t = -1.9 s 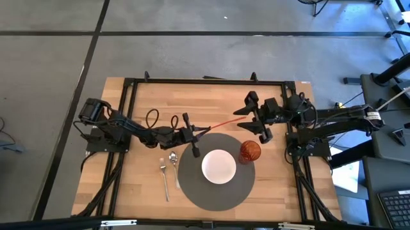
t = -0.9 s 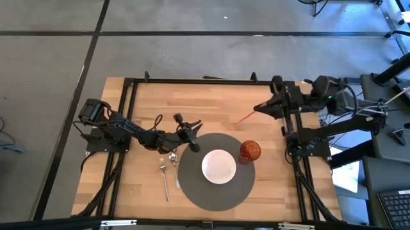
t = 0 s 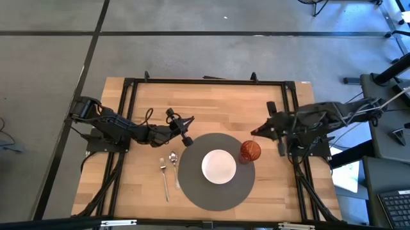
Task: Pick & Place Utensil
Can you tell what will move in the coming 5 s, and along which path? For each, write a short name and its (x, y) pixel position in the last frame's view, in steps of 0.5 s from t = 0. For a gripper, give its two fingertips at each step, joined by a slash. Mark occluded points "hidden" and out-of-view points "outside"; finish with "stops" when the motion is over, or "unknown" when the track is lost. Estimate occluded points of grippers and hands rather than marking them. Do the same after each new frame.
red straw: (252, 143) (249, 146) (245, 150) stops
robot's left gripper: (195, 118)/(195, 118) (195, 118)/(195, 118) (195, 119)/(196, 119) (195, 119)/(196, 120) (195, 127)/(195, 127) (179, 134)/(179, 134) (167, 129)/(167, 129) (171, 134)/(171, 134) (177, 155)/(177, 155) (181, 163)/(178, 166) (178, 166)/(172, 171)
robot's right gripper: (252, 133)/(252, 133) (244, 142)/(244, 142) (246, 147)/(245, 141) (277, 131)/(273, 120) (275, 129)/(275, 128) (281, 136)/(281, 136) (277, 131)/(277, 131) (275, 128)/(275, 128) stops

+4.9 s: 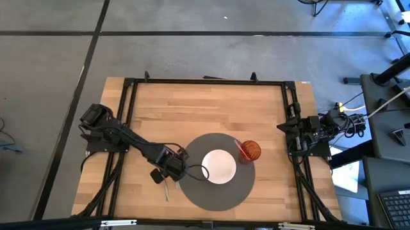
metal spoon: (175, 169) (175, 169) (174, 168) (176, 162) (179, 155) (199, 158) (229, 169) (229, 170) (228, 170) (227, 170) (225, 168)
robot's left gripper: (179, 166)/(173, 171) (177, 167)/(172, 171) (173, 169)/(173, 169) (170, 161)/(170, 162) (168, 150)/(168, 150) (206, 161)/(206, 161) (231, 170)/(231, 171) (229, 170)/(229, 170) (228, 171)/(228, 171) (228, 169)/(227, 172) (221, 161)/(219, 164)

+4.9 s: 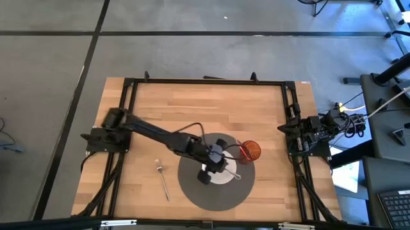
robot's left gripper: (227, 164)/(225, 167) (192, 142)/(192, 142) (174, 140)/(174, 140) (171, 134)/(171, 134) (158, 127)/(158, 127) (159, 130)/(159, 130) (170, 150)/(170, 150) (170, 165)/(169, 167) (164, 175)/(160, 181) (165, 176)/(160, 181) (162, 178)/(162, 179)
robot's right gripper: (278, 129)/(277, 128) (278, 129)/(278, 129) (278, 130)/(278, 129) (279, 129)/(279, 129) (271, 125)/(271, 125) stops

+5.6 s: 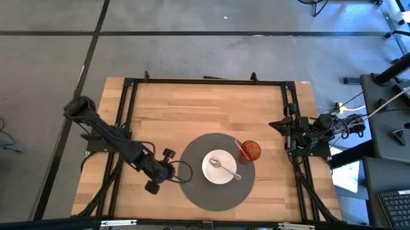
red straw: (243, 151) (243, 151) (243, 151) (243, 151) (243, 151) (248, 149) (255, 146) stops
metal fork: (174, 179) (189, 169) (204, 159) (215, 166) (220, 173) (222, 176) (223, 176) (223, 175) (222, 173) stops
robot's left gripper: (173, 175)/(173, 175) (191, 177)/(191, 177) (210, 156)/(210, 156) (220, 168)/(220, 168) (223, 177)/(222, 177) (227, 181)/(226, 181) (227, 182)/(226, 182) (225, 180)/(224, 180) (228, 178)/(226, 179) (227, 176)/(227, 177) (197, 142)/(197, 142)

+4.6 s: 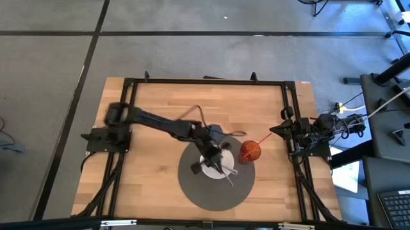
robot's left gripper: (223, 173)/(223, 174) (191, 130)/(191, 130) (166, 120)/(166, 120) (163, 128)/(163, 128) stops
robot's right gripper: (270, 130)/(270, 130) (270, 130)/(270, 130) (270, 130)/(270, 130) (271, 132)/(271, 132) (268, 129)/(268, 129) (278, 131)/(278, 131) (268, 122)/(268, 122) (260, 118)/(260, 118) (257, 120)/(257, 120) stops

